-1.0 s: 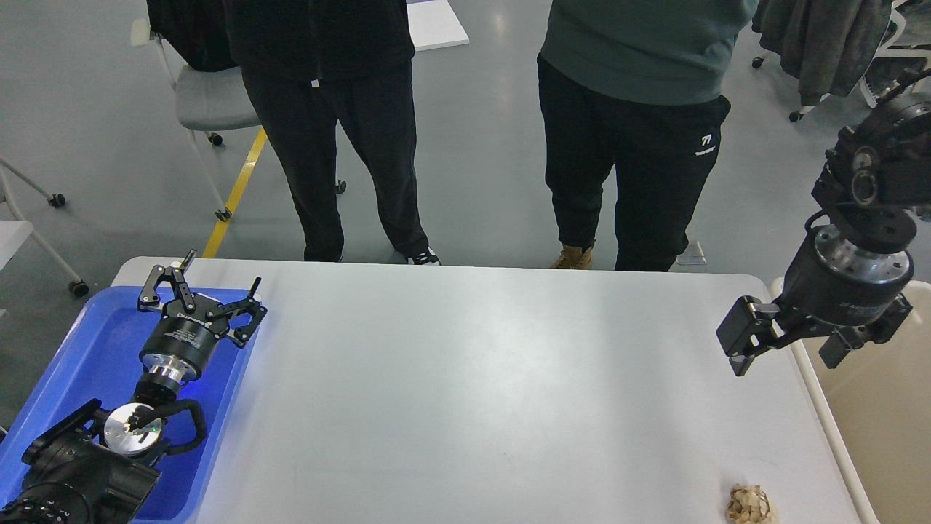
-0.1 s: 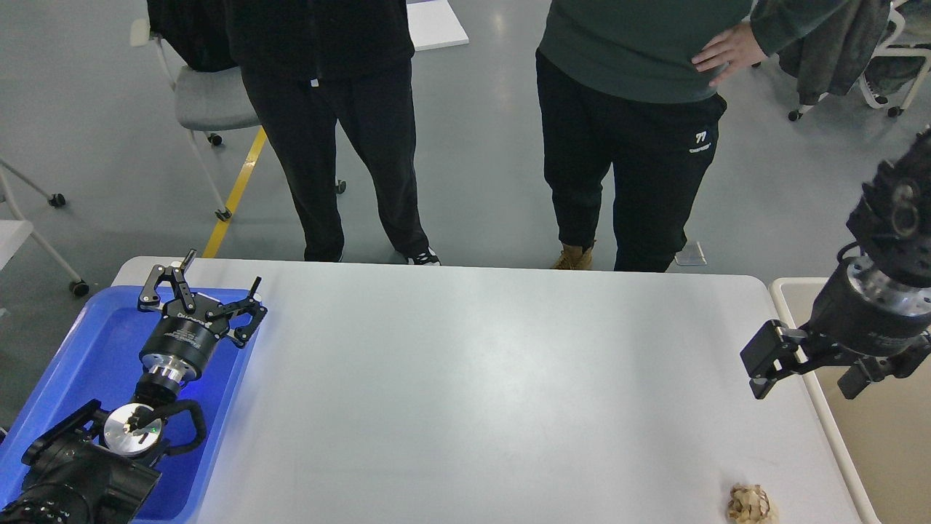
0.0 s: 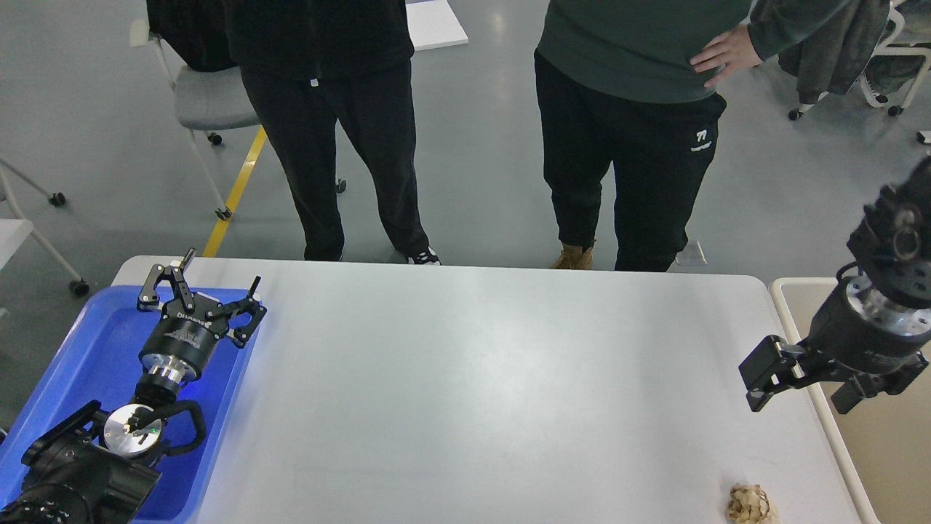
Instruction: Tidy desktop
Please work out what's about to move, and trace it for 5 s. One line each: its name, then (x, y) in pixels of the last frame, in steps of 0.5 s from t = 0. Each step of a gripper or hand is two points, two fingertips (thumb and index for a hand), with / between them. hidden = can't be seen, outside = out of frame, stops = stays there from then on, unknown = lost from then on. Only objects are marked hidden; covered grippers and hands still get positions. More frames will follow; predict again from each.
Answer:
crumpled brown paper ball: (749, 505) (749, 505) (749, 505) (749, 505) (749, 505) (746, 504) (741, 499) (802, 453) (876, 399) hidden hidden
person's hand: (735, 26)/(701, 49) (737, 28)/(704, 51) (740, 30)/(706, 53) (737, 31)/(704, 55) (733, 32)/(700, 57) (735, 27)/(703, 53) (744, 4)/(714, 41) (751, 2)/(727, 26) (753, 0)/(732, 13) (745, 0)/(721, 16) (707, 0)/(683, 21)
robot's right gripper: (737, 391)/(813, 396) (733, 462)/(799, 472) (737, 485)/(800, 498) (713, 483)/(773, 496) (709, 496)/(768, 508) (716, 502)/(732, 505) (727, 501)/(727, 501) (756, 483)/(756, 483) (850, 392)/(850, 392) outside outside

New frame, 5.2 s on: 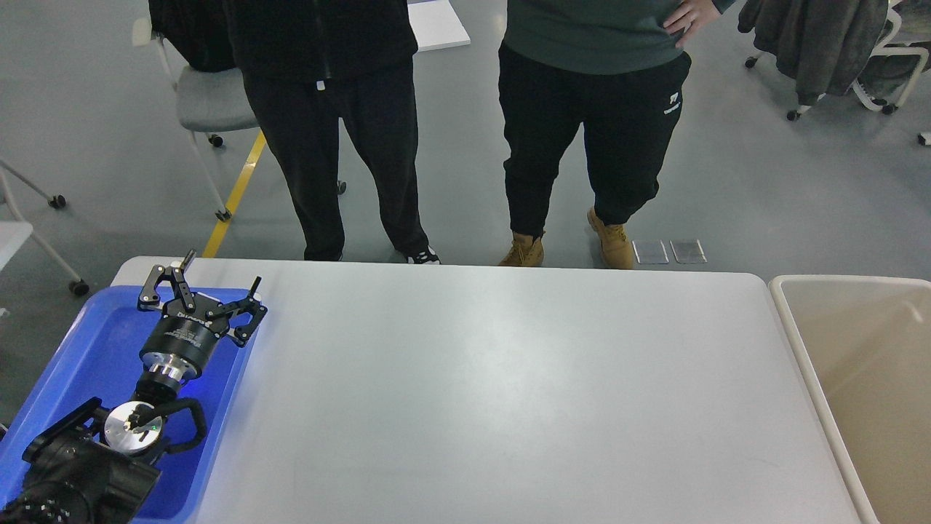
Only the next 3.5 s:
person's hand: (688, 0)/(665, 23) (701, 4)/(676, 29) (720, 11)/(694, 43) (724, 17)/(697, 48) (725, 20)/(697, 51) (723, 21)/(695, 53) (721, 24)/(692, 55) (715, 26)/(686, 55)
robot's right gripper: outside outside (907, 370)/(913, 430) (900, 368)/(907, 428) (889, 264)/(901, 322) (784, 147)/(781, 207) (681, 132)/(655, 189) (664, 169)/(624, 217)

